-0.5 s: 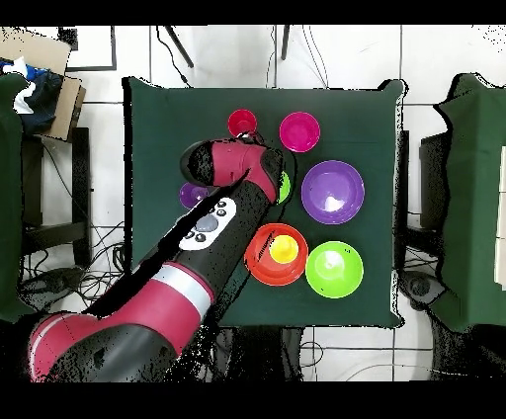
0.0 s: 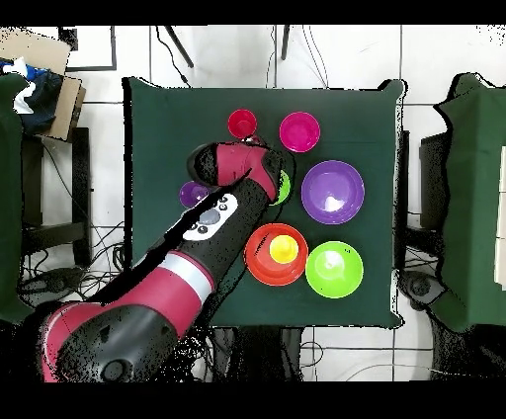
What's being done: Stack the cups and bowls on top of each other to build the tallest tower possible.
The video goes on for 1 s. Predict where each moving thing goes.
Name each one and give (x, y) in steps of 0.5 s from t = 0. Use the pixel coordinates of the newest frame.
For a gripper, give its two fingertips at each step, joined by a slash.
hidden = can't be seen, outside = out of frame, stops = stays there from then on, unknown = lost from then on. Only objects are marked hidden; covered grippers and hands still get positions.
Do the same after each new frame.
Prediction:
gripper: (275, 144)/(284, 156) (269, 137)/(278, 147) (253, 118)/(262, 129)

